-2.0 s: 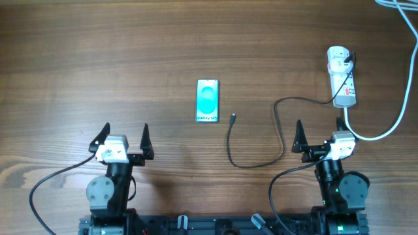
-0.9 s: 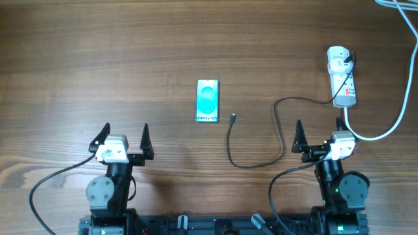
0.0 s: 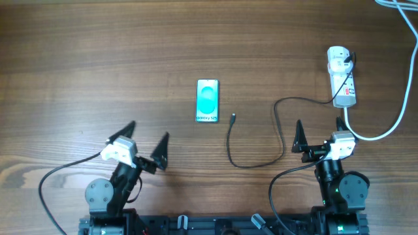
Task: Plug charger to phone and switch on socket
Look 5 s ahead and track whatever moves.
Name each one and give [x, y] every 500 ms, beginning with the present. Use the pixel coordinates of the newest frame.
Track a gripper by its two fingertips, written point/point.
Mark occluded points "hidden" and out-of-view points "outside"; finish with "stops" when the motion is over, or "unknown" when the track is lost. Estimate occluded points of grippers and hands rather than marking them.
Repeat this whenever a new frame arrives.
robot's left gripper: [138, 122]/[169, 134] [146, 122]/[176, 151] [137, 101]/[167, 122] [161, 86]/[181, 100] [156, 85]/[190, 85] [185, 82]/[219, 82] [192, 90]/[226, 87] [192, 91]/[224, 86] [194, 97]/[225, 93] [197, 96]/[226, 92] [196, 104]/[225, 101]

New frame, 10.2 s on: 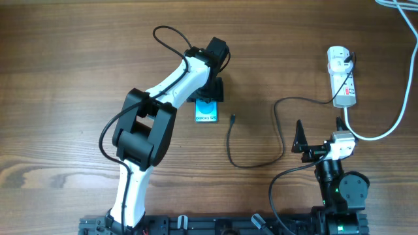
blue-screen smartphone: [206, 101] [207, 102] [210, 93] [214, 80] [217, 69] [214, 62] [209, 59] [206, 58] stops
robot's left gripper: [198, 100]/[217, 100] [198, 103]/[217, 102] [198, 93]/[217, 89] [214, 77]/[223, 62] [219, 72]/[221, 51] [217, 72]/[220, 49] [210, 69]/[212, 45] [206, 66]/[206, 42] stops

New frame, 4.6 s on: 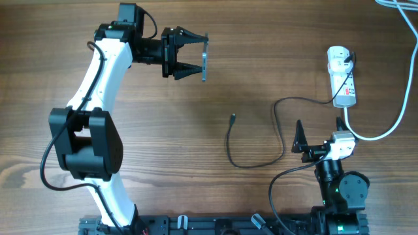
robot's right gripper: [299, 121]/[336, 118] [297, 121]/[331, 118] [298, 130]/[311, 114] [270, 87]/[286, 74] [210, 106]/[223, 98] [206, 81]/[245, 73] [191, 65]/[229, 61] [198, 58]/[216, 57] [203, 58]/[211, 58] [206, 57]/[207, 57] [213, 49]/[213, 50]

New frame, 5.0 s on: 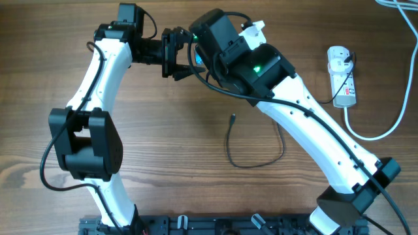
blue-screen smartphone: [204, 57] [206, 57] [208, 58] [208, 56] [206, 55] [200, 53] [192, 52] [183, 56] [176, 63] stops
robot's left gripper: [205, 68]/[206, 42] [206, 59]/[206, 51] [205, 55]/[205, 54] [206, 54]/[206, 54] [203, 58]/[203, 58] [201, 57]/[201, 57] [192, 54]/[192, 54] [182, 60]/[182, 60] [175, 67]/[175, 67] stops
robot's right gripper: [213, 49]/[213, 50] [213, 52]/[214, 53] [210, 42]/[215, 63] [215, 38]/[249, 60] [236, 71]/[274, 82] [228, 79]/[264, 88] [225, 81]/[261, 90] [223, 91]/[255, 97] [225, 114]/[243, 116] [226, 119]/[240, 121] [228, 124]/[238, 126]

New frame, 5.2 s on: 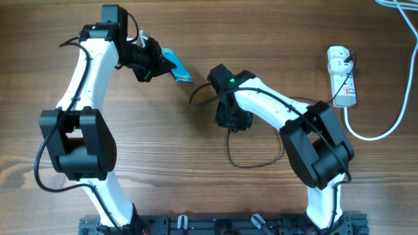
blue-screen smartphone: [176, 65] [176, 65] [176, 65] [176, 65] [178, 60] [195, 37] [196, 42] [197, 46] [199, 48] [201, 49] [202, 49]
black charger cable: [278, 124] [278, 124] [278, 124] [278, 124] [278, 124] [268, 121] [267, 118] [267, 115] stops
robot's left gripper: [175, 68]/[175, 68] [175, 68]/[175, 68] [175, 68]/[175, 68] [175, 68]/[175, 68] [178, 64]/[178, 64] [195, 42]/[195, 42] [189, 52]/[189, 52] [192, 55]/[192, 55] [197, 57]/[197, 57] stops
robot's right gripper: [227, 126]/[237, 128] [229, 126]/[235, 127] [230, 126]/[234, 126] [230, 125]/[233, 125] [231, 125]/[231, 125] [208, 128]/[208, 127] [208, 116]/[208, 116] [204, 108]/[204, 107] stops

